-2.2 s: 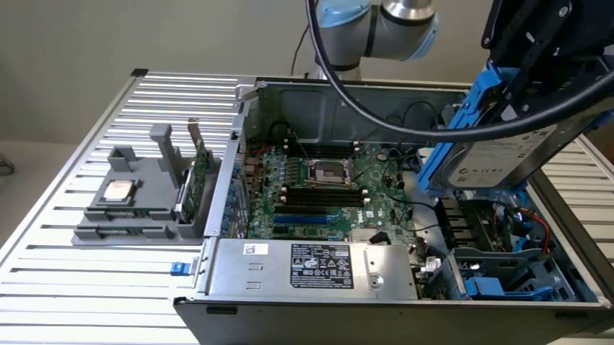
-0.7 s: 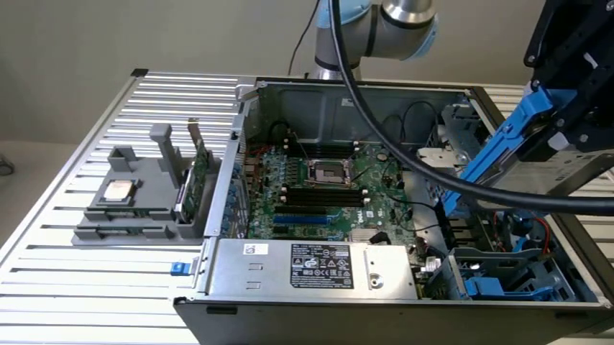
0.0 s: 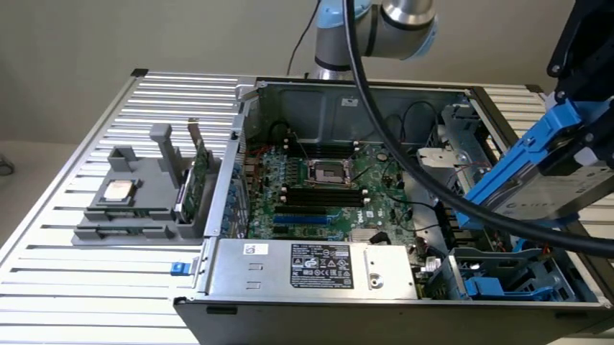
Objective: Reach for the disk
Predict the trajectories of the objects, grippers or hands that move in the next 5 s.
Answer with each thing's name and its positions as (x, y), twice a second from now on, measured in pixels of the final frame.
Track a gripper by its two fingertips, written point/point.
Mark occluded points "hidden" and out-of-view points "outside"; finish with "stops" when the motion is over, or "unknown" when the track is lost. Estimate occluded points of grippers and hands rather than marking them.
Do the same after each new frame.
hard disk in blue caddy: (553, 173) (564, 187) (575, 203) (582, 218) (582, 219) (582, 222) (581, 227) (580, 233) (578, 239) (577, 242) (574, 244)
gripper: (540, 146)/(554, 172) (556, 160)/(572, 188) (573, 178)/(590, 208) (580, 187)/(598, 218) (579, 191)/(596, 221) (577, 195)/(594, 226) (575, 201)/(592, 232) (573, 208)/(589, 239) (571, 215)/(587, 245) (570, 218)/(585, 248) (566, 220)/(581, 250)

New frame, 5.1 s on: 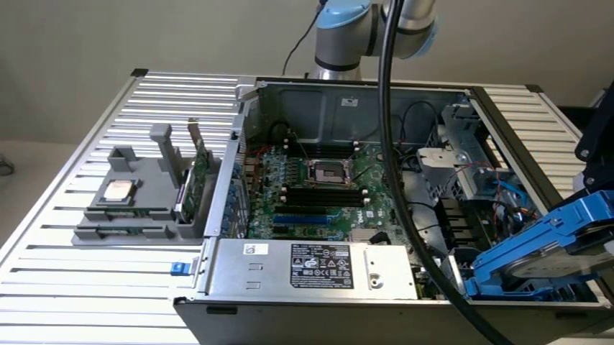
hard disk in blue caddy: (574, 244) (570, 246) (566, 244) (563, 241) (563, 237) (560, 234) (555, 231) (551, 228) (547, 226) (547, 223) (556, 221)
gripper: (565, 221)/(580, 251) (562, 223)/(577, 253) (559, 223)/(574, 252) (553, 214)/(567, 242) (554, 211)/(568, 239) (554, 213)/(568, 241) (549, 210)/(563, 237) (543, 204)/(556, 230) (541, 202)/(554, 228) (545, 197)/(558, 223) (554, 197)/(567, 223)

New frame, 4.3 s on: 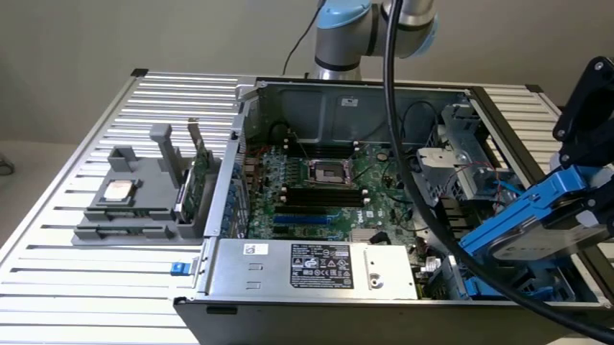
hard disk in blue caddy: (544, 224) (552, 222) (560, 221) (563, 224) (565, 228) (562, 235) (559, 241) (555, 240) (552, 235) (546, 228) (542, 223)
gripper: (543, 199)/(556, 225) (550, 197)/(563, 223) (558, 197)/(572, 224) (562, 200)/(576, 227) (563, 204)/(577, 231) (560, 212)/(574, 238) (558, 218)/(572, 245) (554, 216)/(569, 242) (551, 211)/(565, 237) (546, 204)/(559, 229) (541, 198)/(554, 222)

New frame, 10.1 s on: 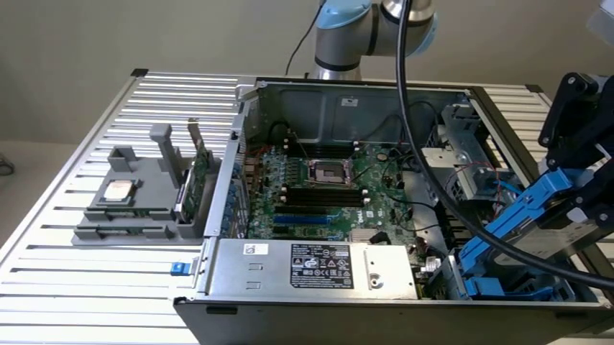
hard disk in blue caddy: (534, 226) (533, 229) (532, 231) (530, 233) (528, 235) (526, 236) (525, 235) (524, 235) stops
gripper: (535, 202)/(549, 225) (534, 204)/(548, 227) (533, 207)/(547, 230) (532, 209)/(545, 233) (530, 211)/(543, 234) (527, 212)/(540, 235) (526, 212)/(538, 235) (523, 211)/(535, 235) (521, 210)/(534, 233) stops

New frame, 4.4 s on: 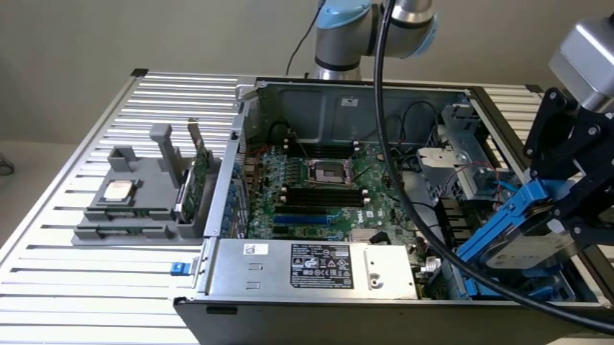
hard disk in blue caddy: (522, 235) (520, 237) (519, 239) (518, 241) stops
gripper: (521, 208)/(533, 231) (520, 206)/(532, 230) (519, 203)/(532, 230) (515, 189)/(540, 240) (514, 182)/(545, 244) (513, 181)/(544, 244) (503, 182)/(532, 245) (502, 182)/(532, 245) (504, 192)/(525, 238) (505, 201)/(518, 230) (504, 203)/(517, 230)

